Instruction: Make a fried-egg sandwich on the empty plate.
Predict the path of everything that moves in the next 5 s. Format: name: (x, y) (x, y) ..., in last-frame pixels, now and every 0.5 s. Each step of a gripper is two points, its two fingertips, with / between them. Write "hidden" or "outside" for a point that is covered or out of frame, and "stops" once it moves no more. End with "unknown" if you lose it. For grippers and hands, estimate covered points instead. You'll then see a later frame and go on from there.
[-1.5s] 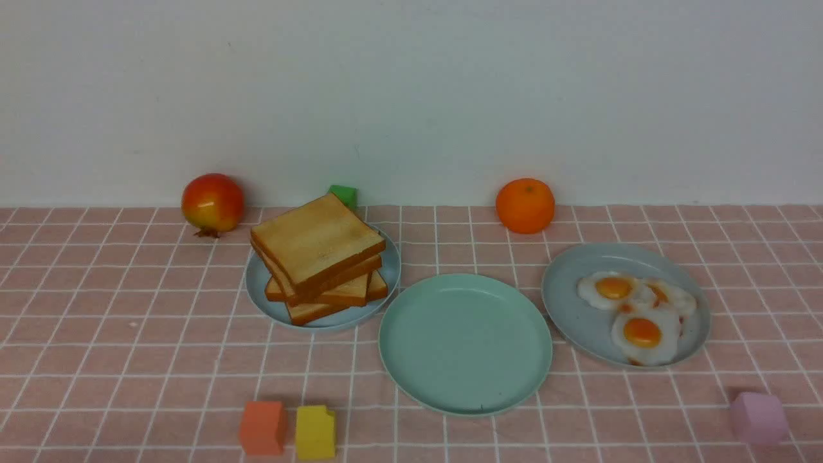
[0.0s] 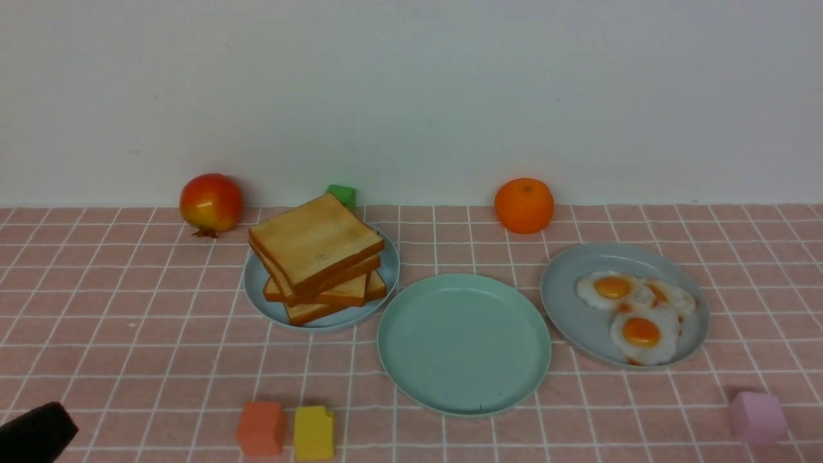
toast slice: (316, 242) (316, 242) (316, 242) (316, 242) (316, 242) (316, 242) (315, 236) (359, 264) (432, 316) (476, 347) (476, 348)
robot's left gripper: (43, 423)/(44, 422) (196, 311)/(198, 311) (328, 271)/(329, 272) (342, 277)/(343, 277) (332, 260)/(334, 261) (324, 244)/(350, 264) (330, 250)/(336, 256) (442, 268)/(448, 275) (500, 366)/(504, 374) (484, 346)/(500, 379) (466, 245)/(467, 246)

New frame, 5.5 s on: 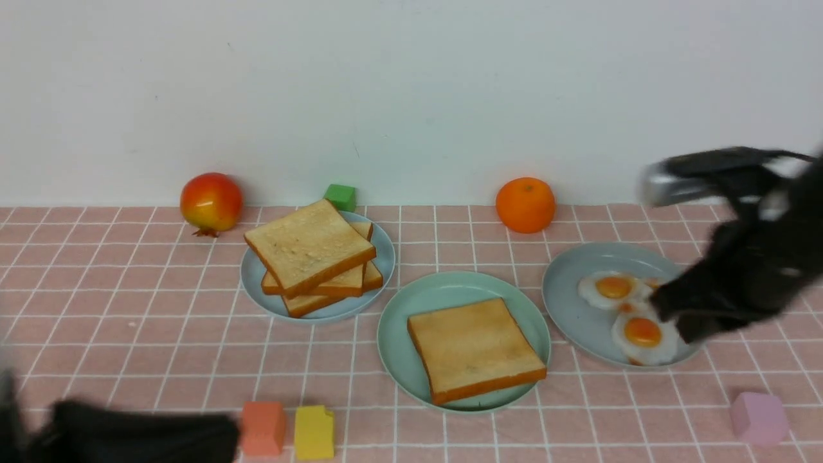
fried egg: (615, 289) (615, 289) (615, 289) (617, 289) (617, 288) (609, 274) (538, 322) hidden hidden hidden hidden
robot's left gripper: (250, 414)/(251, 415) outside outside outside outside outside outside outside stops
robot's right gripper: (685, 338)/(692, 336) (614, 309)/(629, 278) (601, 317)/(610, 272) (599, 309)/(603, 267) (594, 299)/(595, 287) (587, 270)/(589, 263) (492, 316)/(495, 307) (448, 309)/(451, 301) (446, 320)/(448, 312) (453, 331)/(456, 318) (441, 354)/(451, 304)

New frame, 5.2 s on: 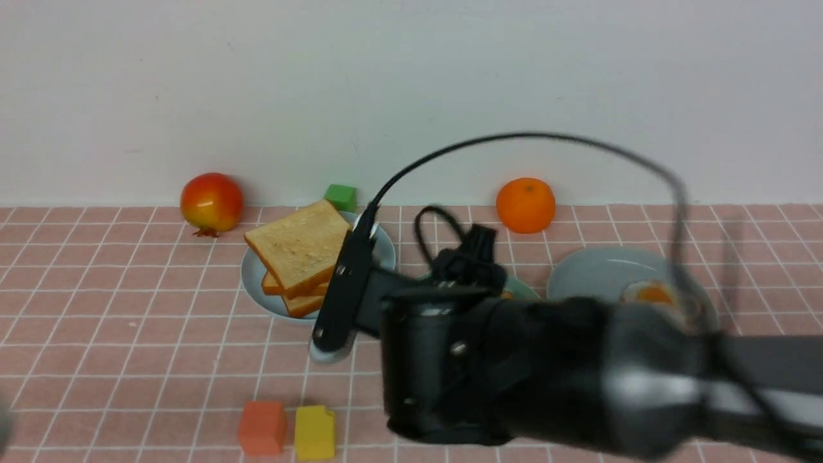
toast slice: (310, 246) (310, 246) (310, 246) (308, 244) (307, 242) (337, 253) (414, 285) (491, 316) (488, 325) stops
robot's left gripper: outside (310, 350)/(311, 351) (329, 245)/(330, 245) (320, 254)/(342, 274) (331, 261)/(337, 268) (332, 221)/(334, 223) (428, 246)/(430, 248) (505, 336)/(506, 338) (505, 350)/(506, 352) (505, 354)/(507, 358) (505, 330)/(517, 359)
robot's right gripper: (441, 337)/(455, 284) (675, 263)/(675, 263) outside outside outside outside outside outside outside stops

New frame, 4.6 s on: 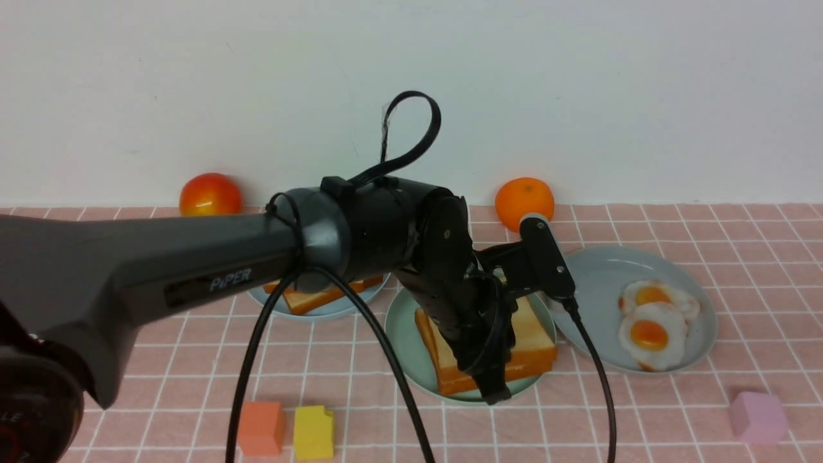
robot's left gripper: (505, 353)/(507, 360) (507, 313)/(521, 344) (430, 212)/(431, 213) (187, 436)/(188, 438) outside outside outside outside outside outside outside

